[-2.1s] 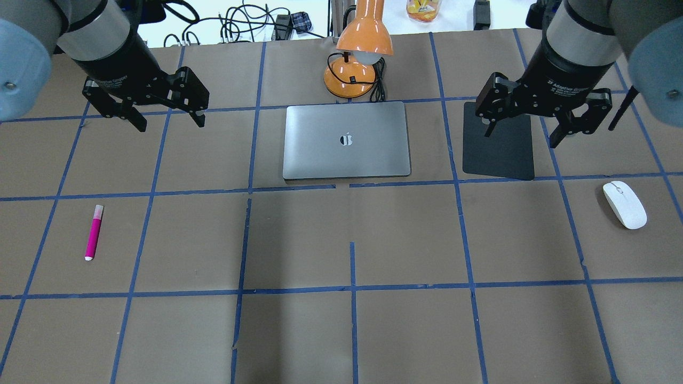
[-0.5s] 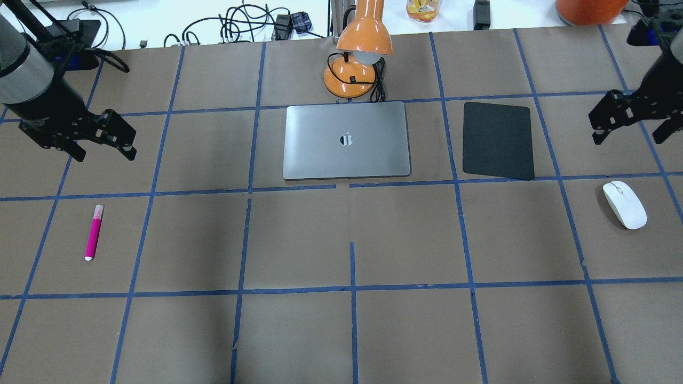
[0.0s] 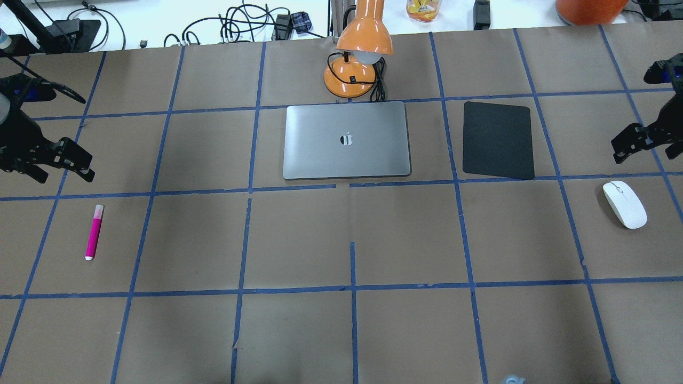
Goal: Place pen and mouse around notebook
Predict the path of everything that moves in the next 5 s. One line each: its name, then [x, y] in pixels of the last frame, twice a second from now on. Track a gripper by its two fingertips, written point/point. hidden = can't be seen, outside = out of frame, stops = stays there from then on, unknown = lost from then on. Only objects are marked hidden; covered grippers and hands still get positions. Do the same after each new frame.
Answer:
pink marker pen: [94, 233] [94, 233] [94, 233] [98, 227] [105, 217] [114, 206] [174, 197] [293, 206] [337, 221] [352, 226] [352, 226]
white computer mouse: [624, 204] [624, 204] [624, 204] [624, 204] [624, 204] [623, 205] [624, 200] [620, 182] [578, 151] [521, 127] [498, 126]
robot's left gripper: [49, 190]/[91, 190] [70, 220]/[101, 219] [81, 225]/[107, 224] [93, 226]/[100, 225] [89, 224]/[95, 223] [114, 203]/[121, 200] [198, 185]/[204, 181] [288, 208]/[291, 202] [337, 229]/[338, 222] [342, 226]/[343, 214] [321, 200]/[329, 165]
robot's right gripper: [619, 169]/[666, 164] [617, 189]/[659, 186] [611, 195]/[650, 192] [607, 200]/[644, 195] [605, 203]/[642, 199] [605, 206]/[636, 202] [610, 203]/[635, 201] [601, 176]/[627, 175] [549, 140]/[575, 142] [503, 119]/[528, 122] [484, 122]/[509, 126]

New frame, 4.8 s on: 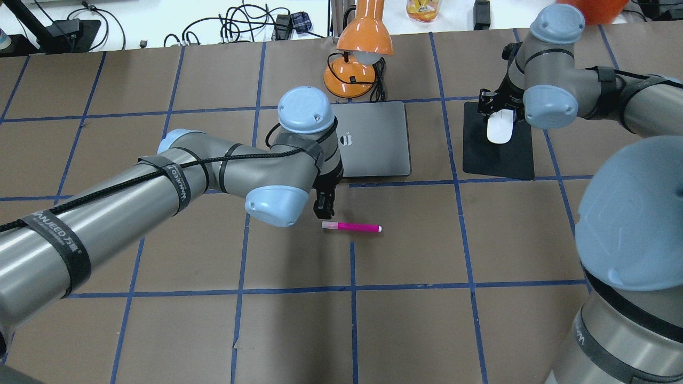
robot's left gripper: [332, 213]/[335, 189] [296, 187]/[319, 154] [235, 156]/[282, 138] [212, 144]/[265, 139] [204, 147]/[258, 144] [202, 143]/[257, 140] [204, 140]/[259, 137] [201, 138]/[256, 135] [187, 134]/[242, 129] stops
robot's right gripper: [488, 119]/[511, 123] [484, 126]/[509, 131] [488, 119]/[526, 125] [504, 115]/[552, 122] [489, 128]/[545, 132] [492, 133]/[551, 136] [496, 132]/[557, 136] [492, 133]/[552, 138] stops

